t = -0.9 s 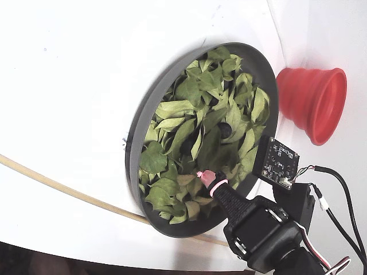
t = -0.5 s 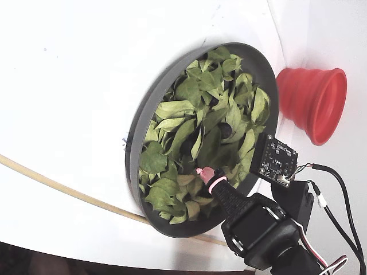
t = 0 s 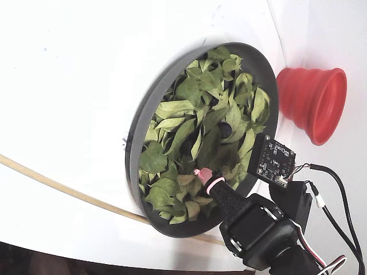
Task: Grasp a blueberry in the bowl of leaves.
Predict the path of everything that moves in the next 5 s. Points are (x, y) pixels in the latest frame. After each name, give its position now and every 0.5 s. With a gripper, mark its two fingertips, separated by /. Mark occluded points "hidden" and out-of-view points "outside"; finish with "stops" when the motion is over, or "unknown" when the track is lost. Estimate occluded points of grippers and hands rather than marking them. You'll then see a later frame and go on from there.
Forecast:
black gripper with pink fingertips: (197, 171)/(202, 174) (200, 174)/(205, 175) (205, 169)/(210, 171) (211, 164)/(216, 166) (215, 157)/(220, 159) (219, 149)/(224, 152) (222, 143)/(227, 147) (221, 140)/(226, 144) (220, 137)/(225, 140) (222, 129)/(226, 134) (221, 124)/(224, 130)

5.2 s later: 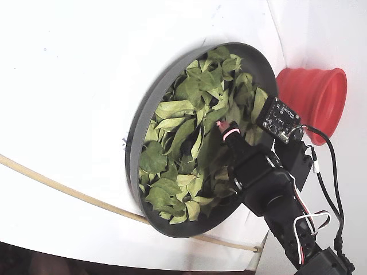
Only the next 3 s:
black gripper with pink fingertips: (218, 123)/(222, 129) (218, 119)/(222, 126) (216, 118)/(220, 127) (215, 117)/(219, 127) (214, 117)/(218, 127) (213, 119)/(217, 128) (214, 121)/(218, 129)

